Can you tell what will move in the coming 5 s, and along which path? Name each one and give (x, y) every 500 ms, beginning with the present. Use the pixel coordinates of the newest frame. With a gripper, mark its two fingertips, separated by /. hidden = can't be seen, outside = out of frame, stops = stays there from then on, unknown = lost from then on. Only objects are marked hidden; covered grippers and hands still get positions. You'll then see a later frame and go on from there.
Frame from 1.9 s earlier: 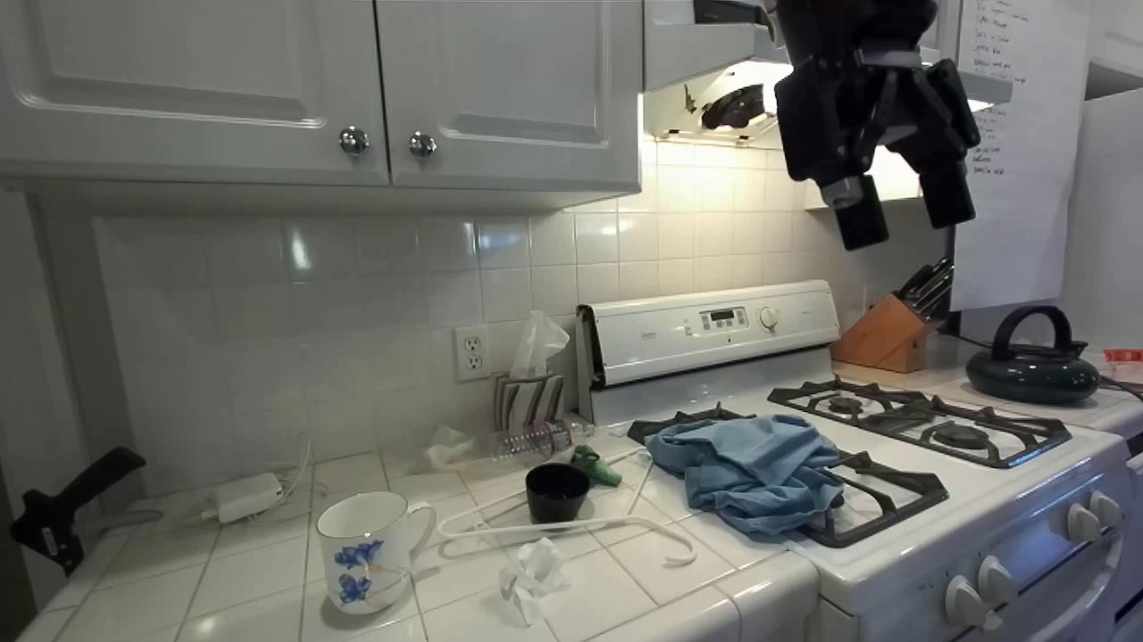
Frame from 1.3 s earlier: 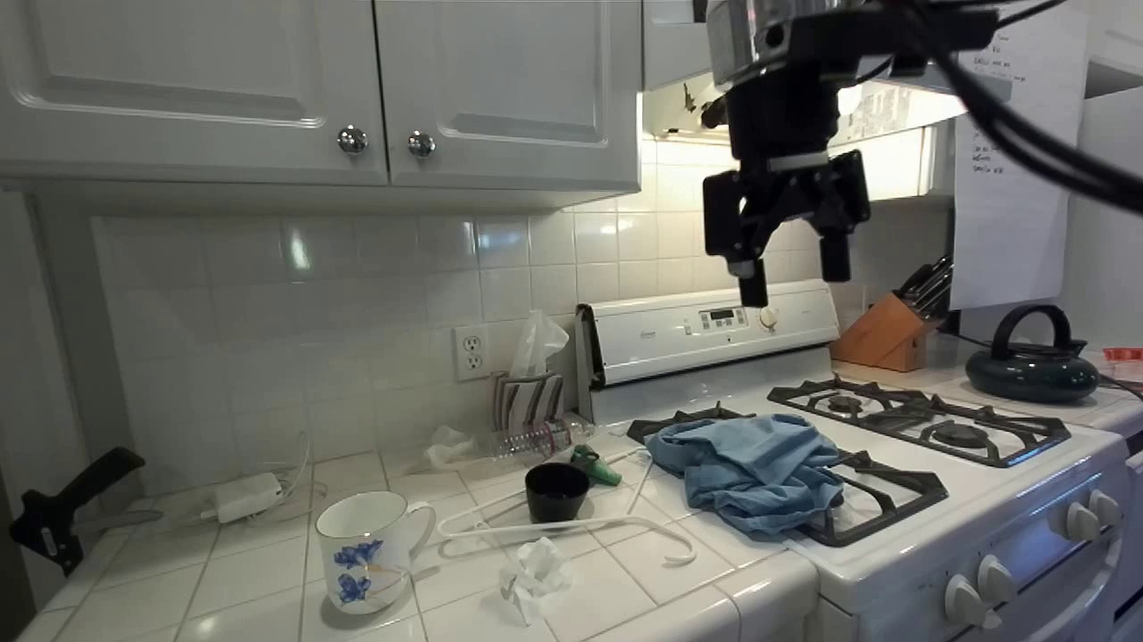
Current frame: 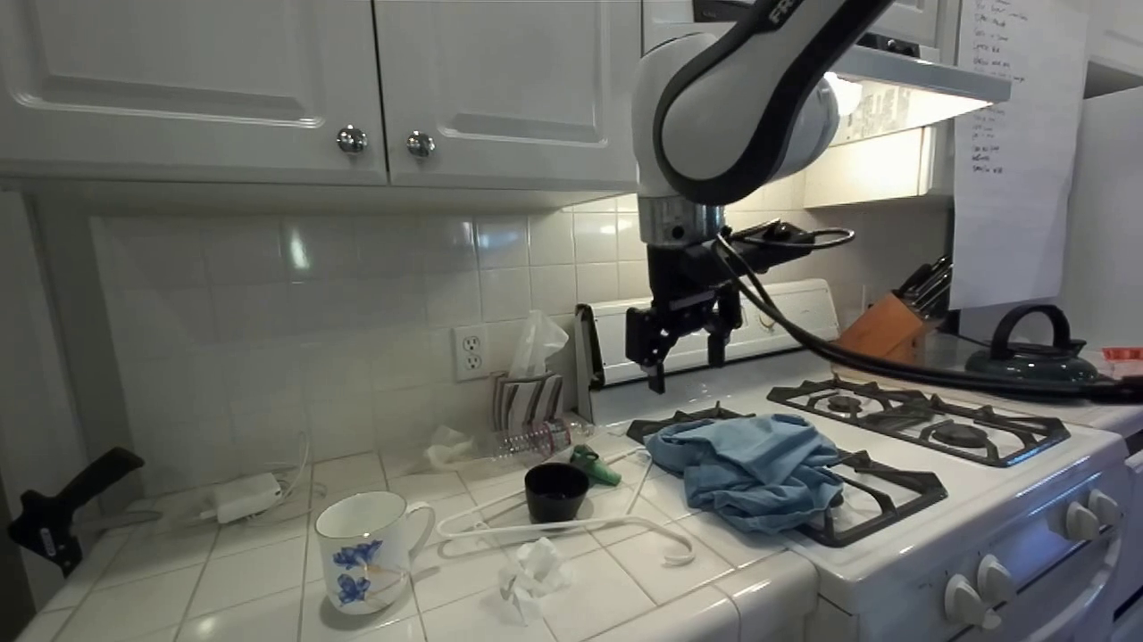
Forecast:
black measuring cup: (557, 492) (557, 492) (557, 492) (557, 492) (551, 493) (506, 460) (425, 429) (312, 468) (222, 546) (193, 621) (197, 620)
gripper: (717, 365)/(662, 389) (595, 451)/(548, 474) (547, 479)/(509, 504) (543, 494)/(519, 511) (533, 508)/(529, 510) (508, 464)/(507, 465) (414, 428)/(413, 428) (296, 461)/(295, 462) (204, 573)/(203, 574) outside (205, 561)/(183, 607)

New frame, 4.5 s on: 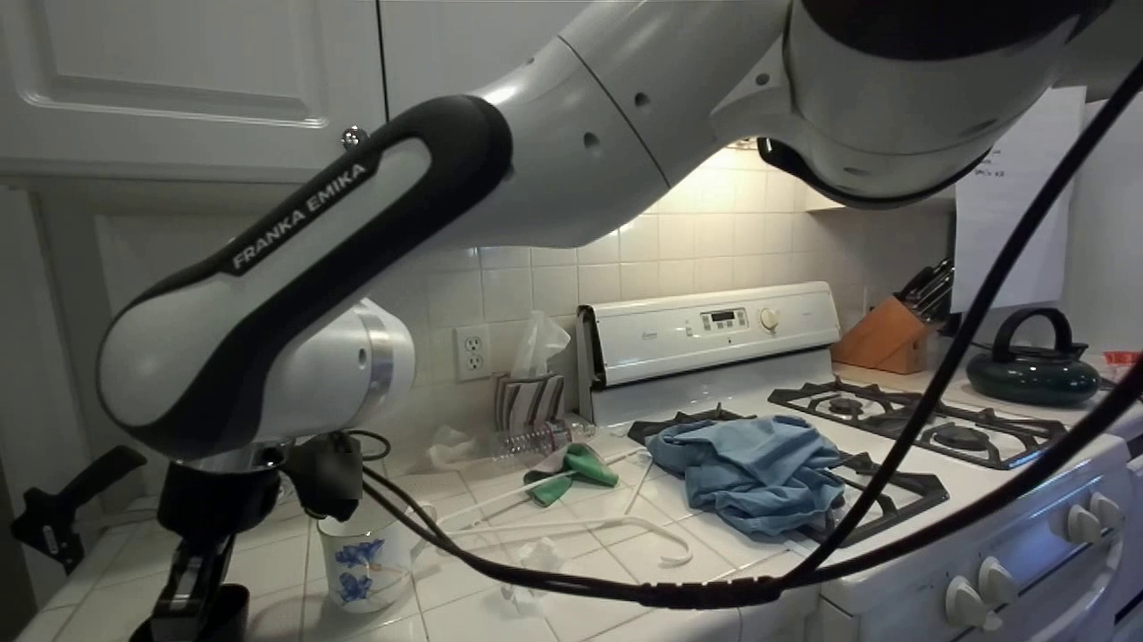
gripper: outside (200, 572)/(179, 616) (322, 420)/(289, 465) (484, 390)/(454, 423) (588, 445)/(558, 477) (578, 490)/(551, 525) (571, 506)/(551, 539) (566, 492)/(545, 526) (561, 495)/(543, 530) (545, 517)/(535, 539) (538, 530)/(536, 535)

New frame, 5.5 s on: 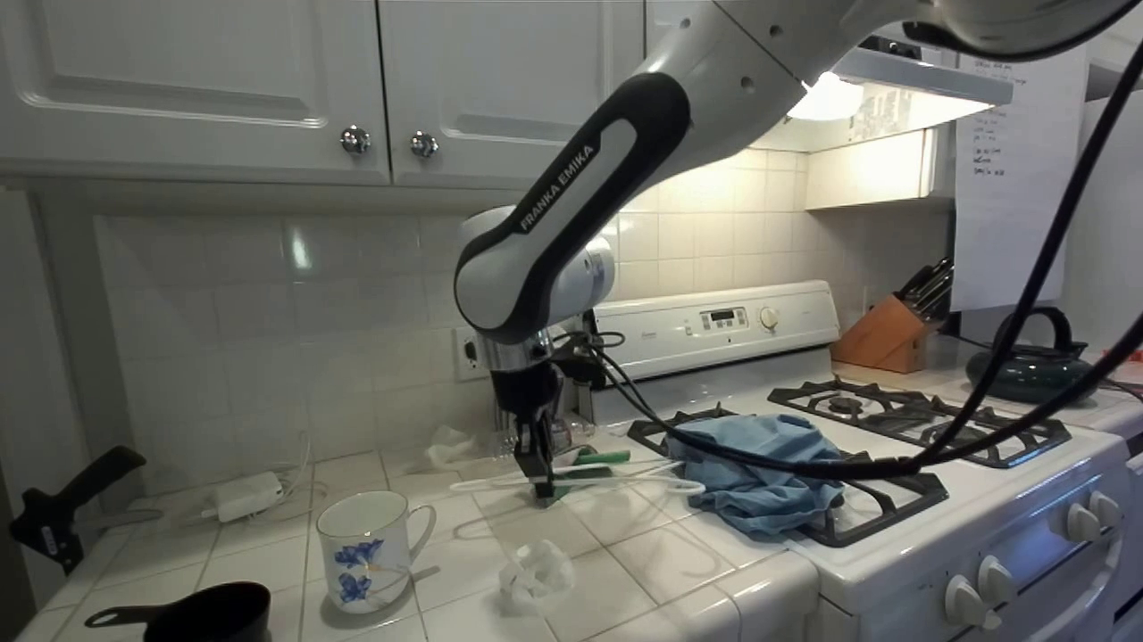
white plastic hanger: (582, 476) (621, 431) (603, 401) (567, 373) (559, 352) (570, 328) (588, 303) (562, 297) (561, 293) (553, 275) (491, 253)
gripper: (549, 493)/(548, 497) (591, 422)/(592, 424) (585, 374)/(586, 375) (561, 314)/(563, 316) (572, 284)/(573, 287) (573, 266)/(574, 269) (583, 229)/(586, 232) (542, 237)/(547, 240) (548, 234)/(553, 237) (540, 198)/(545, 202) (463, 191)/(469, 193)

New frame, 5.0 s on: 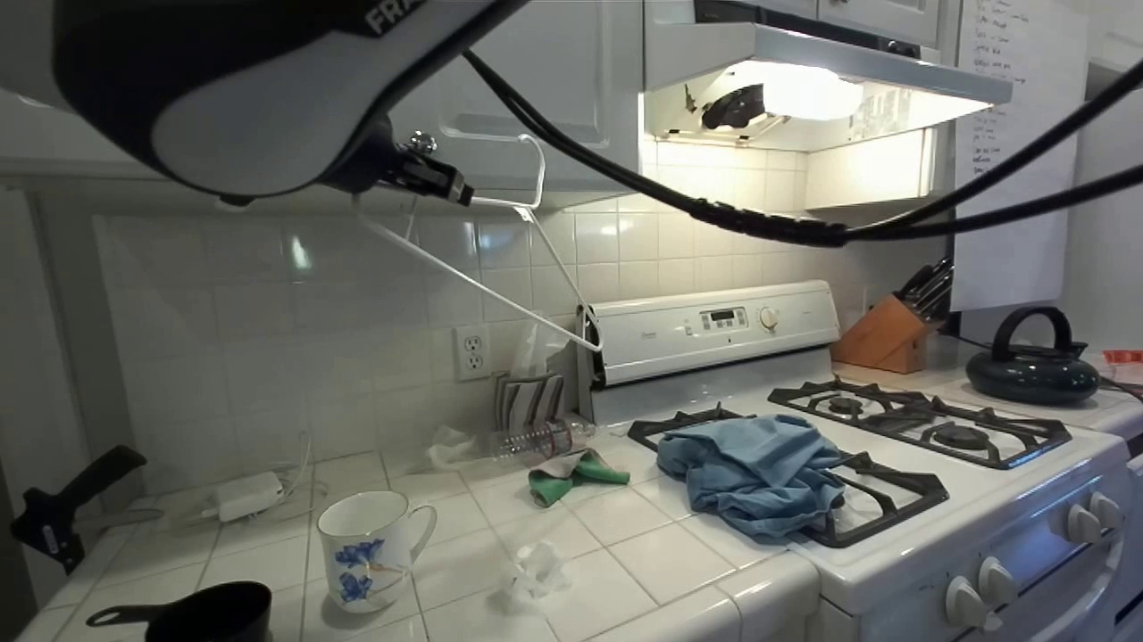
white plastic hanger: (491, 253) (389, 247) (363, 388) (343, 530) stops
gripper: (463, 191)/(469, 193) (376, 209)/(383, 211) (322, 257)/(329, 258) (337, 247)/(343, 249) (368, 308)/(373, 309) (368, 368)/(369, 368) (395, 443)/(396, 443) (426, 486)/(457, 488) (418, 481)/(477, 483) (460, 456)/(529, 442) (500, 416)/(564, 413)

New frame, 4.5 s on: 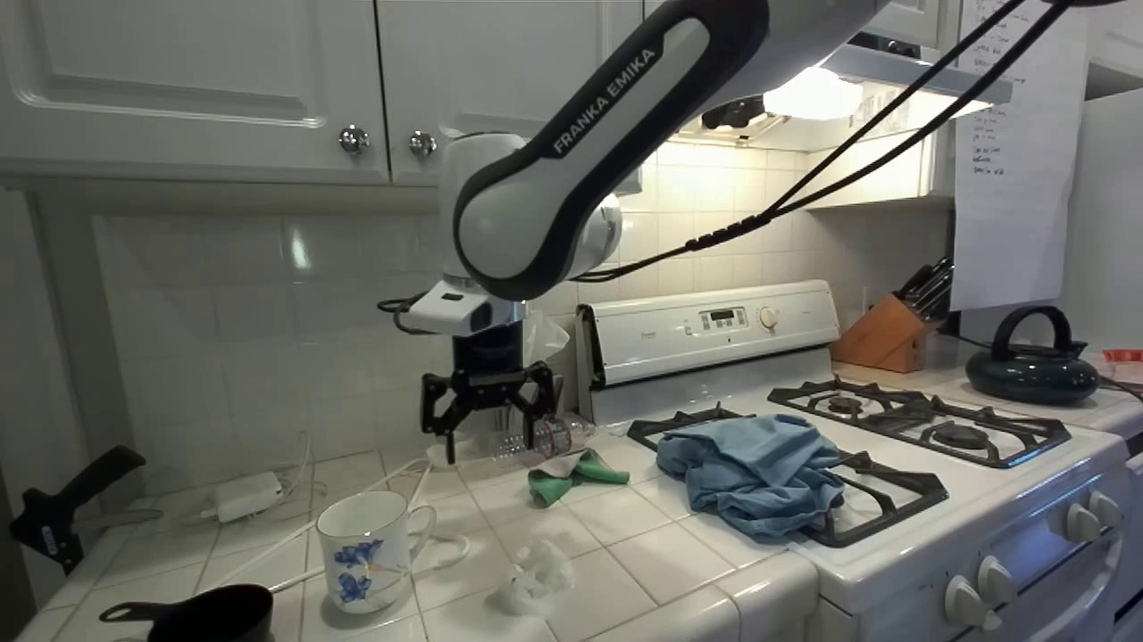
gripper: (455, 459)/(526, 446) (498, 417)/(562, 413) (550, 410)/(607, 416) (567, 407)/(620, 419) (564, 420)/(603, 443) (584, 421)/(604, 448) (602, 413)/(599, 440) (601, 401)/(579, 427) (595, 398)/(564, 421) (576, 374)/(536, 387) (547, 336)/(503, 344)

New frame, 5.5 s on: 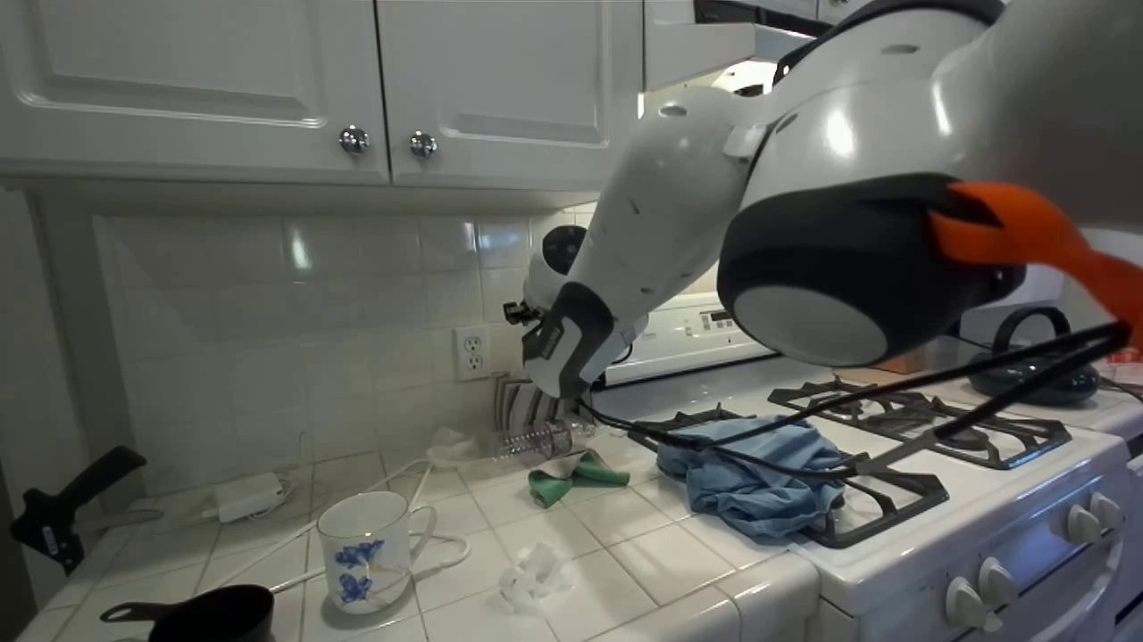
white tissue: hidden hidden (518, 360) (548, 382) (584, 389) (600, 361) (606, 325) (610, 288) (635, 284) (713, 367) (755, 428)
striped tissue box: (529, 408) (529, 408) (514, 420) (518, 428) (539, 431) stops
clear plastic bottle: (543, 440) (543, 440) (544, 444) (554, 446) (586, 470) (619, 498) stops
gripper: (549, 315)/(521, 320) (513, 354)/(509, 354) (486, 321)/(485, 321) (581, 356)/(581, 356) (621, 370)/(620, 370) (640, 314)/(640, 314) (619, 253)/(619, 253) (608, 201)/(608, 201) (633, 205)/(632, 205) (740, 296)/(739, 296) (741, 376)/(741, 376)

